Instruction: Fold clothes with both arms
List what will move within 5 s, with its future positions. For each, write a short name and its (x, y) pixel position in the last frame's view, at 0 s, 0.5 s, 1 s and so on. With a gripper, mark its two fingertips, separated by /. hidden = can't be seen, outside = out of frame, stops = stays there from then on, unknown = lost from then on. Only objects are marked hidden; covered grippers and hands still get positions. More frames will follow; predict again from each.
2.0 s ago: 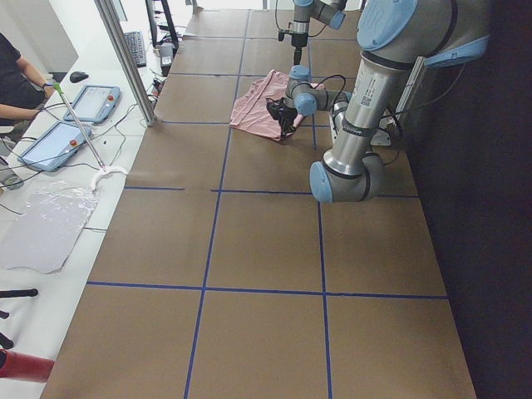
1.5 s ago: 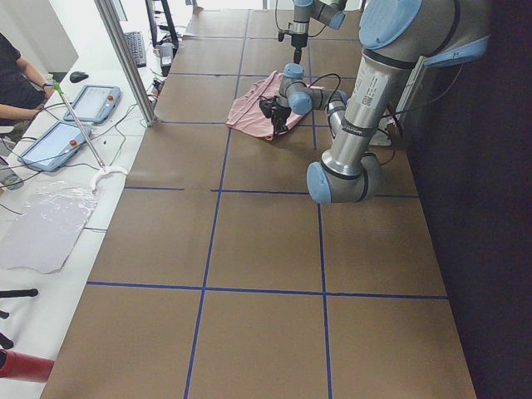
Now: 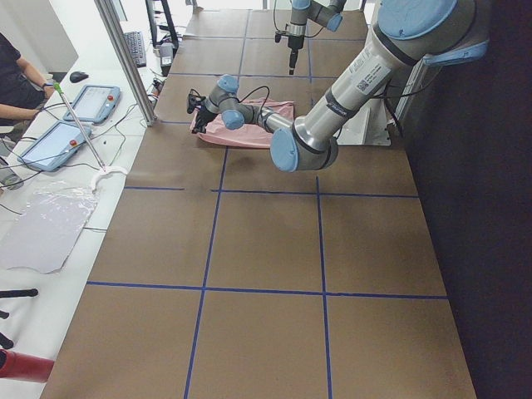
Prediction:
robot's left gripper: (194, 133)/(194, 133) (192, 135)/(192, 135) (195, 136)/(196, 121) (220, 141)/(219, 125) (267, 141)/(261, 126) (289, 148)/(280, 135) (295, 151)/(286, 139) (296, 152)/(287, 140) (295, 153)/(286, 141) (293, 152)/(286, 142) (289, 148)/(288, 147)

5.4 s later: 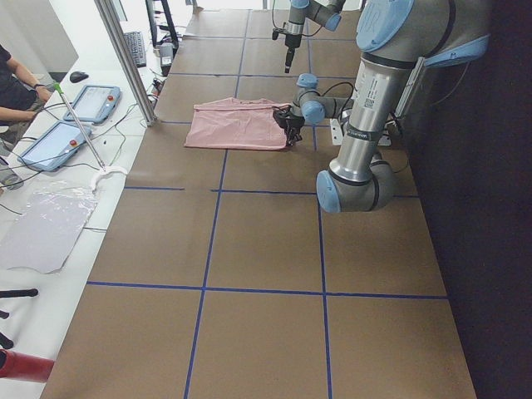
robot's left gripper: (288, 146)/(288, 145) (287, 139)/(287, 139) (286, 136)/(286, 136) (286, 136)/(286, 136) (285, 136)/(285, 136) (285, 137)/(285, 136) (285, 137)/(285, 137) (285, 137)/(285, 137) (285, 138)/(285, 138) (287, 134)/(287, 134) (302, 132)/(302, 131)
robot's right gripper: (287, 74)/(289, 68) (286, 79)/(289, 73) (283, 92)/(290, 86) (281, 105)/(289, 97) (281, 111)/(290, 103) (282, 113)/(291, 104) (284, 113)/(290, 107) (284, 111)/(287, 108) (284, 110)/(285, 109) (285, 107)/(285, 106) (292, 101)/(293, 101)

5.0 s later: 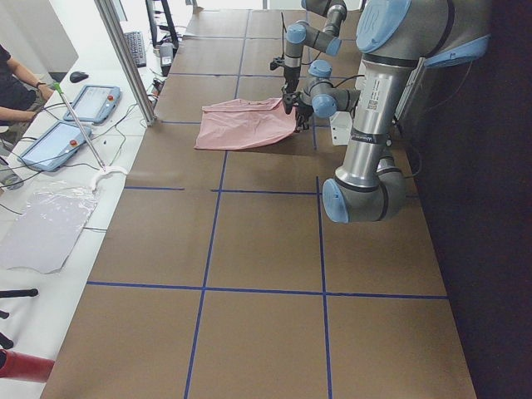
pink shirt: (246, 124) (256, 126) (264, 128) (258, 129) (251, 129) (245, 129) (239, 128) (236, 127) stops
robot's left gripper: (302, 132)/(302, 131) (316, 130)/(316, 130) (309, 130)/(309, 130) (300, 132)/(300, 132) (262, 131)/(262, 131) (214, 148)/(213, 142) (212, 152)/(210, 136) (209, 150)/(207, 134) (192, 163)/(195, 145) (181, 200)/(192, 180) (178, 246)/(196, 223)
robot's right gripper: (292, 101)/(292, 101) (302, 99)/(303, 98) (298, 100)/(298, 99) (285, 101)/(286, 100) (250, 103)/(251, 103) (214, 106)/(217, 105) (202, 101)/(213, 96) (196, 86)/(205, 80) (207, 51)/(211, 42) (237, 26)/(237, 17) (257, 13)/(256, 7)

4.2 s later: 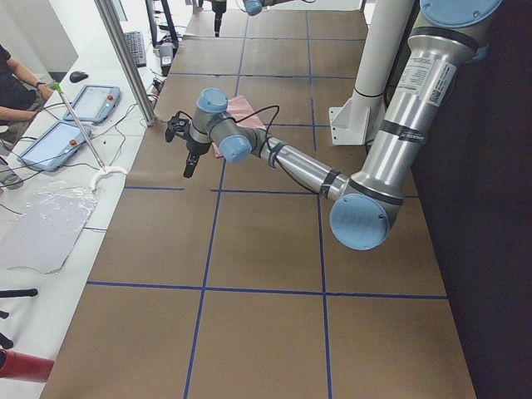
robot's left gripper: (187, 175)/(194, 156) (177, 215)/(191, 194) (181, 261)/(201, 238) (195, 287)/(215, 263) (213, 304)/(229, 276) (224, 297)/(236, 268) stops
robot's right gripper: (217, 40)/(219, 30) (247, 19)/(246, 12) (261, 12)/(260, 7) (264, 13)/(263, 8) (265, 14)/(265, 9) (267, 14)/(266, 9) (268, 14)/(268, 8) stops

